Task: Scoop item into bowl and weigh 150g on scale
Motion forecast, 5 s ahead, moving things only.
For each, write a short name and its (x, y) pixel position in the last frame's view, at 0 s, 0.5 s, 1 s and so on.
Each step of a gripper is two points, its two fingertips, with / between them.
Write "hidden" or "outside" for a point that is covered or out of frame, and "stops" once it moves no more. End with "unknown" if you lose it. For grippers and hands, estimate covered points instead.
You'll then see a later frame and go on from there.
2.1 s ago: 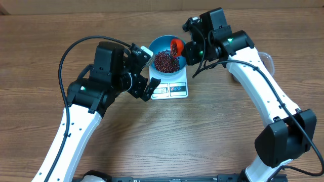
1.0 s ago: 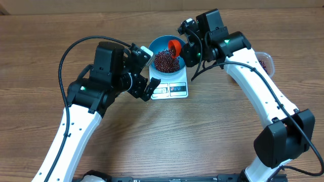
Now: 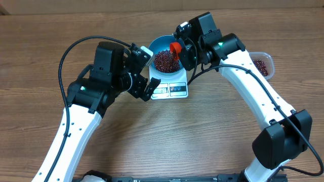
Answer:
red measuring scoop: (177, 51) (176, 51) (175, 51) (174, 51) (175, 51) (175, 52) (198, 40) hidden (262, 68) (257, 70) (251, 70)
robot's right gripper: (183, 57)/(183, 57) (182, 58)/(182, 58) (181, 57)/(181, 57) (179, 59)/(179, 59) (181, 60)/(181, 60) (181, 59)/(181, 59) (197, 47)/(197, 47) (265, 51)/(265, 51) (263, 66)/(263, 66) (255, 71)/(255, 71) (244, 71)/(244, 71)

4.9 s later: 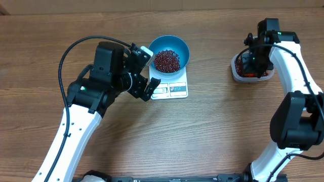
red measuring scoop: (252, 71) (249, 69) (246, 69) (245, 68) (247, 69) (250, 69) (252, 67) (251, 65) (231, 60) (208, 53) (184, 47)
robot's right gripper: (245, 71)/(245, 71) (247, 70)/(247, 70) (248, 71)/(248, 71) (248, 73)/(248, 73) (253, 73)/(253, 73) (259, 74)/(259, 74) (261, 73)/(261, 73) (260, 72)/(260, 72) (257, 68)/(257, 68) (227, 58)/(227, 58) (193, 53)/(193, 53)

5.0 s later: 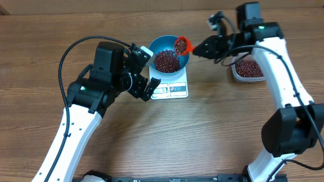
red measuring scoop: (184, 47) (183, 48) (183, 49) (181, 49) (178, 51) (177, 51) (176, 51) (175, 52) (175, 52) (175, 51) (178, 50)
robot's right gripper: (193, 53)/(193, 53) (191, 55)/(191, 55) (191, 55)/(191, 55) (191, 55)/(191, 55) (186, 56)/(186, 56) (186, 56)/(186, 56) (185, 59)/(185, 59) (184, 57)/(184, 57) stops

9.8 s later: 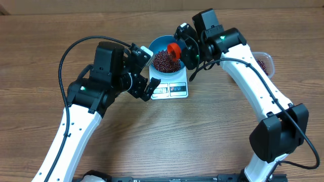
red measuring scoop: (175, 52) (175, 52) (173, 49) (174, 49) (174, 52) (173, 55) (173, 52) (172, 50) (171, 49) (172, 51) (185, 43)

